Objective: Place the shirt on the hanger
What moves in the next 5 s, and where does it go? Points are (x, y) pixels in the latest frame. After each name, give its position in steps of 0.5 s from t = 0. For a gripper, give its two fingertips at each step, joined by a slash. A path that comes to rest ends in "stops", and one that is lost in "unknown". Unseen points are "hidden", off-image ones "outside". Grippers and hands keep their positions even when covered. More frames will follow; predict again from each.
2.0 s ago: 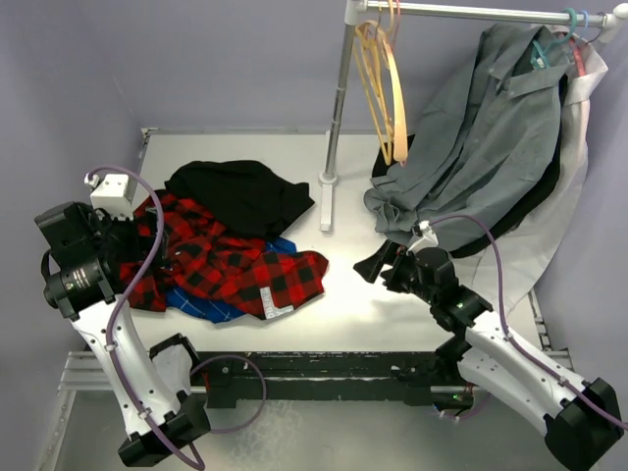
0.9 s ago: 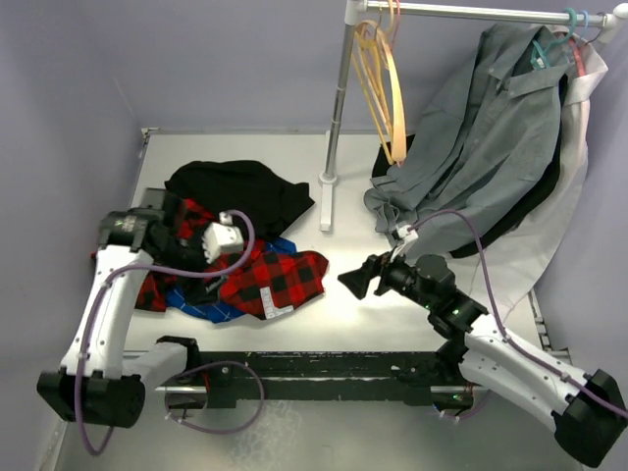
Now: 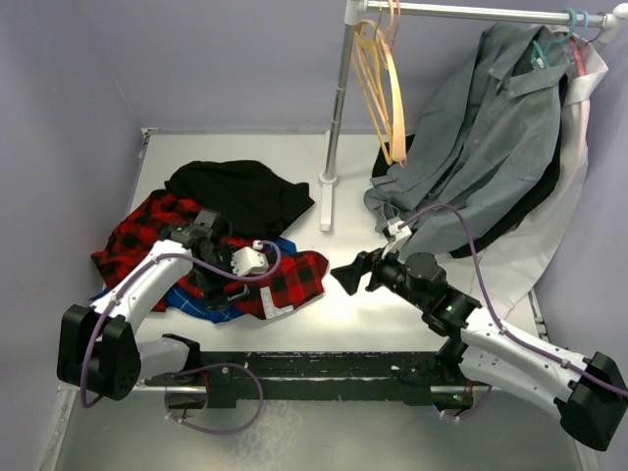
red and black plaid shirt: (206, 259) (206, 259) (204, 254) (204, 254) (210, 250) (224, 240) (237, 231) (280, 236) (284, 251) (292, 257) (292, 257)
robot's left gripper: (217, 281)/(224, 309) (218, 283)/(223, 302) (219, 261)/(225, 281) (218, 262)/(223, 278) (217, 262)/(222, 277) (219, 222)/(219, 222) (196, 179)/(220, 216) (217, 203)/(233, 240) (259, 236)/(263, 272) (298, 267)/(297, 298) (319, 272)/(322, 298)
robot's right gripper: (332, 270)/(357, 257) (335, 271)/(355, 259) (310, 297)/(323, 270) (301, 309)/(309, 279) (286, 289)/(287, 288) (295, 229)/(295, 229) (306, 161)/(306, 160) (431, 153)/(432, 153) (375, 195)/(375, 194) (404, 221)/(451, 206) (428, 227)/(473, 214)

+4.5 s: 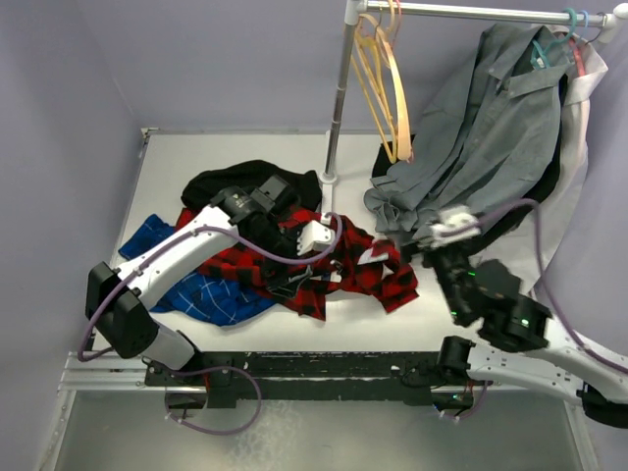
robot's left gripper: (297, 266)/(296, 297) (319, 273)/(322, 299) (316, 260)/(321, 285) (310, 272)/(312, 278) (305, 268)/(310, 292) (310, 282)/(310, 282) (292, 273)/(292, 273) (283, 277)/(283, 277) (284, 275)/(284, 275) (285, 271)/(285, 272) (254, 242)/(261, 281)
robot's right gripper: (400, 221)/(446, 206) (429, 226)/(474, 213) (422, 238)/(465, 223) (401, 242)/(441, 224) (397, 245)/(437, 225) (395, 246)/(434, 225) (338, 275)/(358, 236) (328, 265)/(330, 224) (316, 276)/(312, 246) (307, 271)/(307, 270) (327, 242)/(327, 242)

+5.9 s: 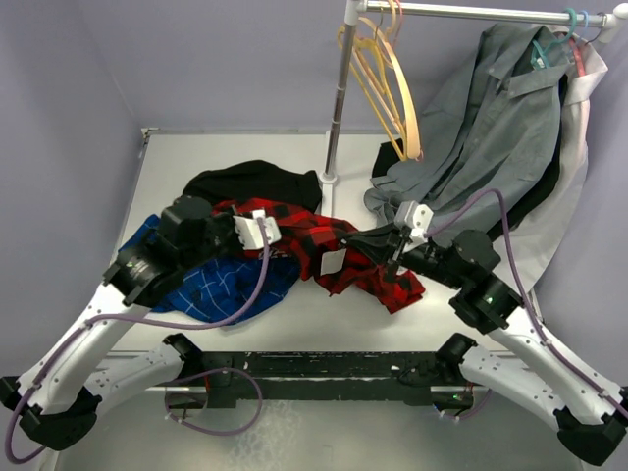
red and black plaid shirt: (316, 250) (313, 239) (317, 267) (309, 275) (306, 271) (309, 274) stops
robot's left gripper: (241, 219)/(241, 219) (216, 154)/(216, 154) (240, 229)/(240, 229) (262, 202)/(262, 202) (257, 159)/(278, 191) (263, 173)/(284, 204) (292, 188)/(310, 220) (285, 190)/(304, 223) (285, 193)/(304, 226) (284, 197)/(302, 230) (294, 214)/(311, 243)
robot's right gripper: (348, 233)/(348, 233) (348, 134)/(349, 134) (334, 261)/(334, 261) (341, 236)/(341, 236) (332, 235)/(360, 223) (398, 175)/(438, 152) (443, 26)/(489, 23) (419, 73)/(445, 76) (408, 81)/(431, 83) (375, 86)/(392, 85) (388, 87)/(389, 87)

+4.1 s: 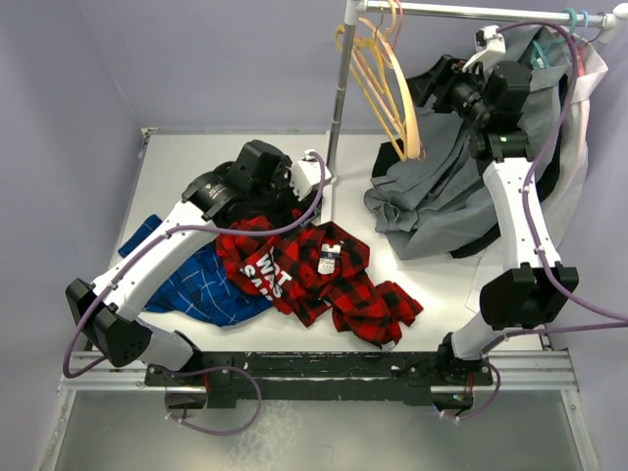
pink wire hanger: (394, 83) (396, 82) (397, 81) (410, 79) (429, 94) (458, 182) (449, 237) (419, 273) (396, 288) (383, 277) (373, 263)
robot's left gripper: (285, 193)/(304, 226) (283, 199)/(301, 231) (297, 220)/(314, 247) (296, 232)/(317, 252) (303, 231)/(321, 247) (311, 233)/(328, 248) (318, 232)/(335, 250) (321, 240)/(321, 240) (312, 209)/(312, 209) (313, 215)/(313, 215) (314, 220)/(314, 220)
robot's right gripper: (403, 82)/(425, 83) (378, 86)/(389, 86) (389, 86)/(389, 86) (399, 69)/(399, 69) (425, 73)/(425, 73) (466, 186)/(467, 186) (451, 234)/(451, 234) (425, 262)/(426, 262) (398, 295)/(398, 295) (388, 275)/(388, 275) (378, 261)/(378, 261)

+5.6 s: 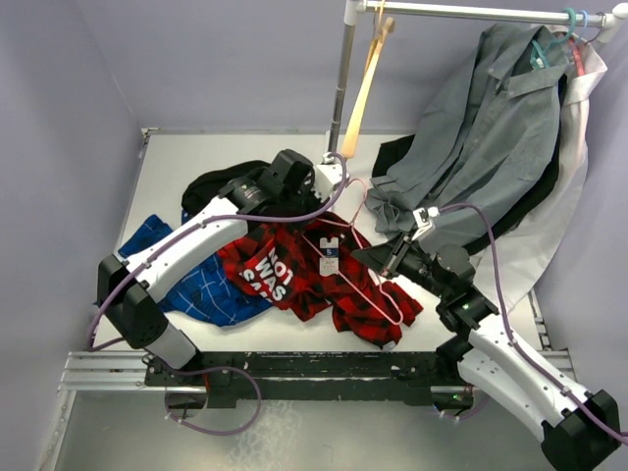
pink wire hanger: (350, 253) (343, 248) (336, 244) (332, 243) (331, 241) (331, 243) (331, 244) (331, 244) (329, 247) (322, 253) (314, 264)
robot's left gripper: (313, 219)/(313, 219) (312, 225)/(312, 225) (315, 229)/(315, 229) (316, 236)/(318, 238) (295, 268)/(298, 291) (305, 194)/(301, 223) (316, 196)/(309, 222) (325, 199)/(317, 223) (330, 219)/(324, 231) (323, 237)/(322, 238) (309, 243)/(308, 244)
robot's right gripper: (353, 252)/(353, 252) (352, 243)/(352, 243) (339, 239)/(339, 239) (333, 235)/(333, 235) (334, 231)/(334, 231) (335, 235)/(335, 235) (335, 235)/(335, 235) (335, 235)/(335, 235) (334, 236)/(334, 236) (327, 243)/(328, 243) (338, 244)/(350, 233)

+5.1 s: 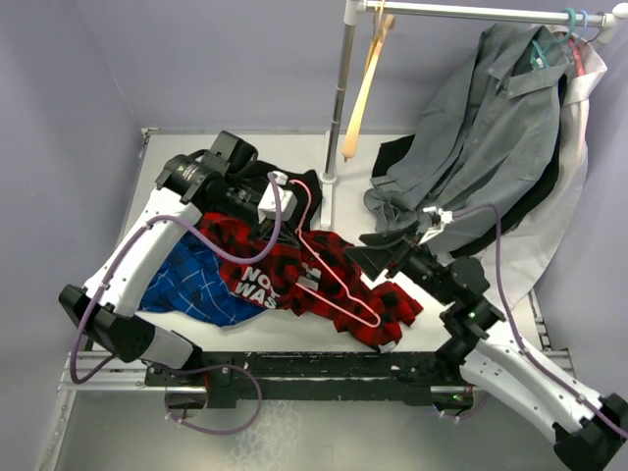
red and black plaid shirt: (306, 274) (304, 273) (303, 268) (302, 265) (300, 262) (304, 265) (305, 264) (302, 263) (296, 261) (295, 258) (292, 255)
pink wire hanger: (312, 267) (317, 255) (327, 243) (325, 237) (331, 226) (320, 234) (319, 231) (315, 227) (303, 223) (290, 217) (285, 209)
robot's left gripper: (304, 244)/(303, 245) (307, 235)/(307, 236) (313, 221)/(313, 222) (314, 214)/(314, 215) (315, 205)/(315, 206) (305, 215)/(305, 216) (303, 205)/(303, 207) (296, 195)/(296, 196) (285, 192)/(285, 193) (275, 181)/(275, 182) (271, 167)/(271, 168)
robot's right gripper: (346, 248)/(359, 236) (358, 266)/(369, 263) (363, 269)/(374, 267) (349, 266)/(362, 265) (353, 271)/(354, 271) (381, 259)/(382, 259) (386, 258)/(386, 258) (384, 249)/(384, 249) (373, 242)/(374, 242) (373, 236)/(373, 236) (350, 247)/(350, 247)

